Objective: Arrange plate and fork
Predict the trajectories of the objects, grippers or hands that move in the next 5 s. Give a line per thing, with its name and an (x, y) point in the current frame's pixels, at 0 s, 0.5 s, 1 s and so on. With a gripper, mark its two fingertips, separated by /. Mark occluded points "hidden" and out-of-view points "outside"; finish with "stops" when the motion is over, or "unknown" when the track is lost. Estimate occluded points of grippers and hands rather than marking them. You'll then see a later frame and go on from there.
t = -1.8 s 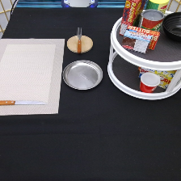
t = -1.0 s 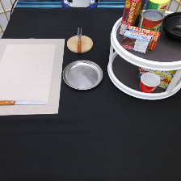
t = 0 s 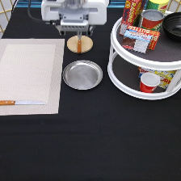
round metal plate: (83, 75) (83, 75) (83, 75) (83, 75) (83, 75) (82, 75) (76, 76) (64, 77) (49, 76) (34, 76) (20, 72)
gripper: (65, 36)/(87, 36) (62, 50)/(83, 49) (65, 61)/(85, 60) (69, 68)/(88, 67) (70, 75)/(89, 73) (70, 78)/(89, 77) (64, 78)/(82, 77) (51, 78)/(70, 77) (36, 76)/(55, 75) (23, 73)/(41, 73) (12, 69)/(31, 71)

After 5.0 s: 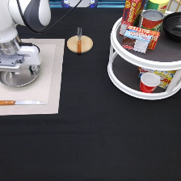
gripper: (12, 69)/(31, 71) (17, 66)/(35, 66) (27, 62)/(45, 61) (31, 54)/(51, 55) (41, 44)/(62, 47) (54, 36)/(74, 39) (63, 33)/(82, 34) (69, 34)/(87, 35) (69, 38)/(86, 38) (70, 42)/(87, 41) (71, 44)/(87, 43)

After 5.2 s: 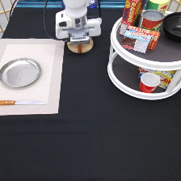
fork with wooden handle: (80, 40) (80, 41) (78, 39) (71, 32) (59, 30) (48, 29) (40, 29) (37, 32) (36, 37) (35, 41) (34, 45)
round wooden coaster: (80, 44) (84, 43) stops
gripper: (71, 44)/(87, 42) (75, 44)/(82, 44) (77, 44)/(79, 44) (69, 36)/(72, 36) (56, 34)/(59, 35) (43, 32)/(46, 33) (34, 31)/(36, 32) (31, 34)/(34, 36) (33, 38)/(34, 40) (33, 40)/(34, 42) (27, 46)/(27, 48)

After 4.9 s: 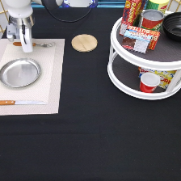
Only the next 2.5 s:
gripper: (29, 45)/(29, 47) (24, 45)/(24, 47) (25, 45)/(25, 47) (28, 46)/(28, 48) (29, 45)/(28, 47) (29, 43)/(28, 49)

